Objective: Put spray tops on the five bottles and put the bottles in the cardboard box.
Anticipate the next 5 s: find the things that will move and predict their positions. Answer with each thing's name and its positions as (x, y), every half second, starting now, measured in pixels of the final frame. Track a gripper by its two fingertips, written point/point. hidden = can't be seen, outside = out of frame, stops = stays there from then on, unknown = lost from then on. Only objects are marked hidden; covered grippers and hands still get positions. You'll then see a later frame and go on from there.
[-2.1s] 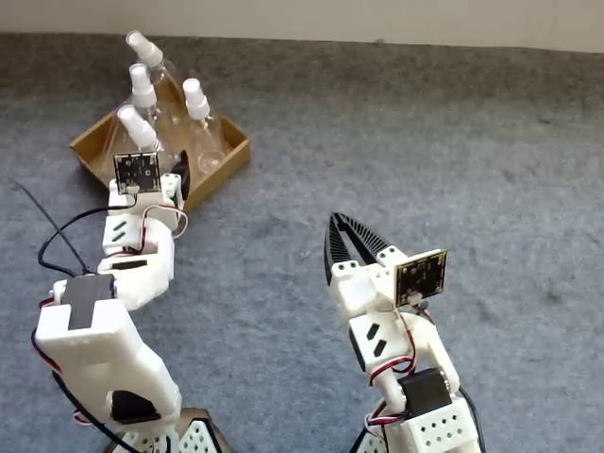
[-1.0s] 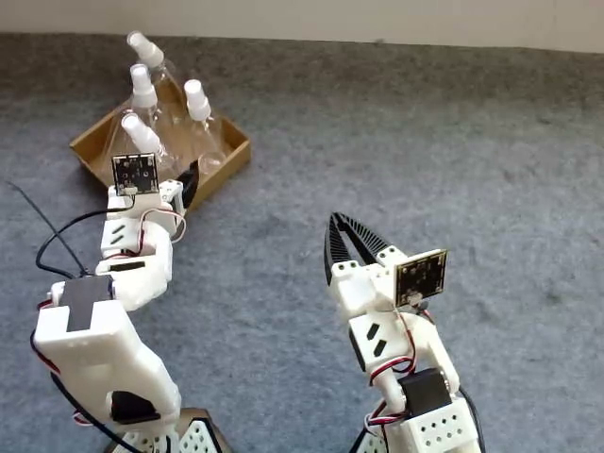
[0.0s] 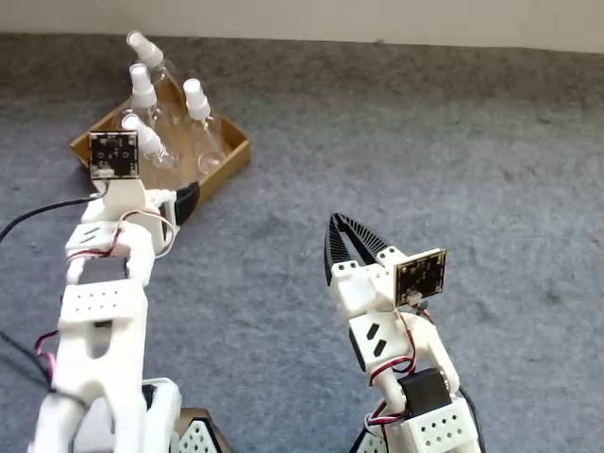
left gripper: (128, 173)/(198, 183) (127, 186)/(178, 195) (127, 198)/(158, 207) (120, 238)/(141, 241) (127, 266)/(146, 269) (137, 273)/(156, 276) (166, 264)/(184, 266) (185, 279)/(201, 283) (188, 301)/(203, 306) (186, 316)/(202, 321) (186, 316)/(202, 321)
right gripper: (331, 215)/(336, 213) (331, 215)/(336, 213) (331, 215)/(336, 213) (331, 215)/(336, 213) (331, 215)/(336, 213) (331, 215)/(336, 213) (331, 215)/(336, 213) (331, 217)/(336, 216) (331, 223)/(336, 222) (352, 228)/(357, 227) (404, 232)/(409, 231)

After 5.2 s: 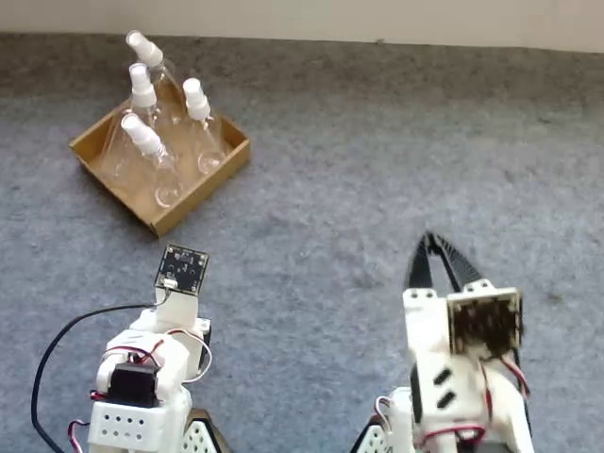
left gripper: (186, 316)/(202, 321) (186, 316)/(202, 321) (182, 316)/(198, 320) (176, 315)/(192, 318) (174, 315)/(192, 318) (172, 315)/(190, 317) stops
right gripper: (425, 233)/(430, 232) (415, 246)/(421, 245) (402, 267)/(407, 266) (388, 291)/(394, 290) (388, 305)/(394, 304) (394, 318)/(400, 317) stops

